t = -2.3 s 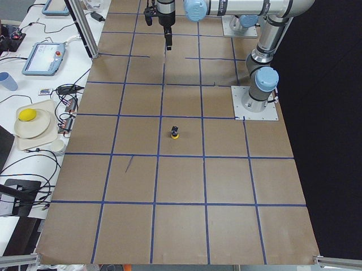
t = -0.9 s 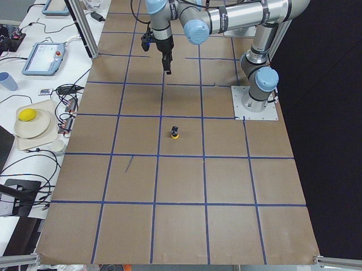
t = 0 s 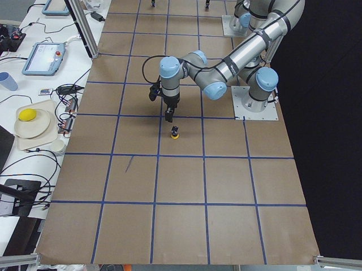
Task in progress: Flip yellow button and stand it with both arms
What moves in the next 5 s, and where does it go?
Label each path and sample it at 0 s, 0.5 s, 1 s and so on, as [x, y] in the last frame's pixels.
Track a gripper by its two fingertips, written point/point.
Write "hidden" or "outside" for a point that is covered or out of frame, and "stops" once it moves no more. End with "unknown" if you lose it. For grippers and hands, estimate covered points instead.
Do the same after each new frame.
yellow push button with black body: [175, 133] [175, 133] [175, 133] [175, 133] [175, 133] [174, 105] [173, 82] hidden hidden hidden hidden
robot's left gripper: [171, 122]/[175, 108] [174, 133]/[178, 119] [173, 136]/[177, 122] [172, 138]/[177, 126] [173, 135]/[176, 129] [173, 116]/[175, 110] [170, 74]/[171, 67] [173, 32]/[173, 24] [176, 1]/outside outside outside

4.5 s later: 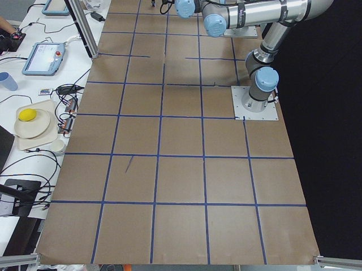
robot's left gripper: outside outside outside outside outside outside outside outside outside outside [174, 7]/outside

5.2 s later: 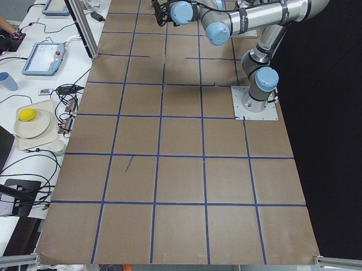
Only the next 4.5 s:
robot's left gripper: [172, 18]/outside [167, 43]/[163, 26] [165, 50]/[165, 37] [161, 51]/[163, 39] stops

